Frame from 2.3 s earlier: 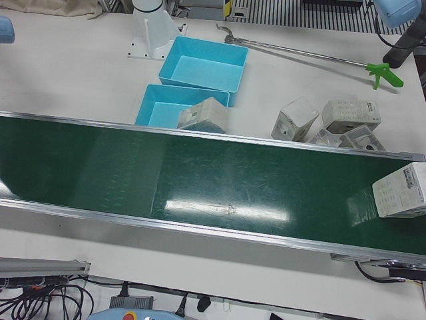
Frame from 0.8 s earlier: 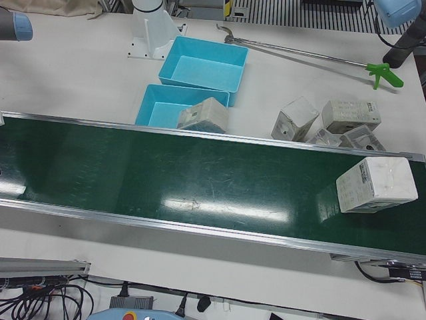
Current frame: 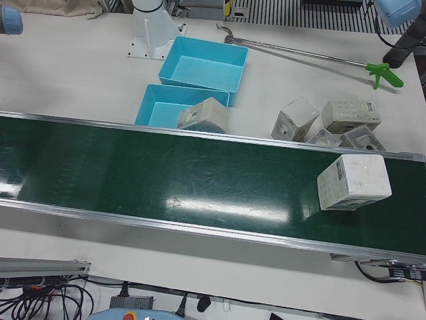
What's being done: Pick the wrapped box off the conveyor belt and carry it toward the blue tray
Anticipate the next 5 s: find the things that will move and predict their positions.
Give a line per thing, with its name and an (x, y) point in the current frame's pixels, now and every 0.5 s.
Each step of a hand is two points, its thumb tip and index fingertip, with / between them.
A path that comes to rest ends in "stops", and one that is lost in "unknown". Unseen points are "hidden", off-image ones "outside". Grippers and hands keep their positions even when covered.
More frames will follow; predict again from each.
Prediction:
plastic-wrapped white box: (354, 181) (340, 180) (326, 178) (311, 177) (297, 175) (284, 173) (271, 172) (257, 170) (244, 169) (230, 167) (217, 166)
five-fingered robot hand: outside outside outside outside outside outside outside outside (29, 105)/(20, 163) (23, 105)/(13, 164) (17, 104)/(5, 165)

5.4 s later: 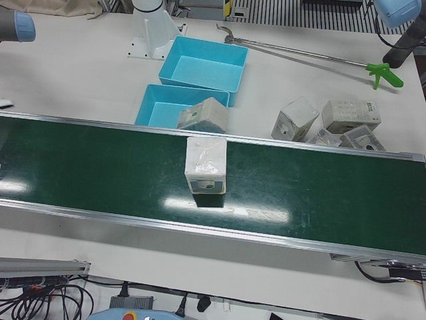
plastic-wrapped white box: (206, 165) (193, 163) (180, 162) (167, 160) (155, 159) (143, 158) (131, 157) (118, 155) (106, 153) (94, 152) (82, 151)
five-fingered robot hand: (13, 104)/(0, 165) (15, 103)/(4, 166) (16, 103)/(7, 166) (18, 103)/(10, 166) (19, 106)/(11, 166) (20, 110)/(11, 166) (20, 114)/(12, 167) (20, 116)/(10, 169) (19, 119)/(8, 167) (19, 117)/(10, 167) (22, 110)/(16, 170)

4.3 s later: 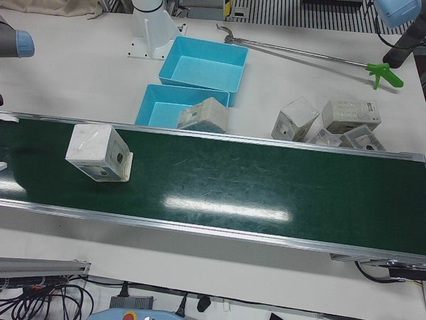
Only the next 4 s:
plastic-wrapped white box: (100, 153) (88, 151) (76, 150) (67, 148) (67, 147) (68, 146) (84, 124) (106, 93) (120, 72)
five-fingered robot hand: (18, 120)/(7, 165) (21, 113)/(13, 169) (25, 110)/(19, 170) (31, 115)/(27, 169) (40, 118)/(48, 169) (48, 122)/(68, 169) (70, 100)/(84, 144) (96, 69)/(99, 109) (114, 47)/(109, 85)

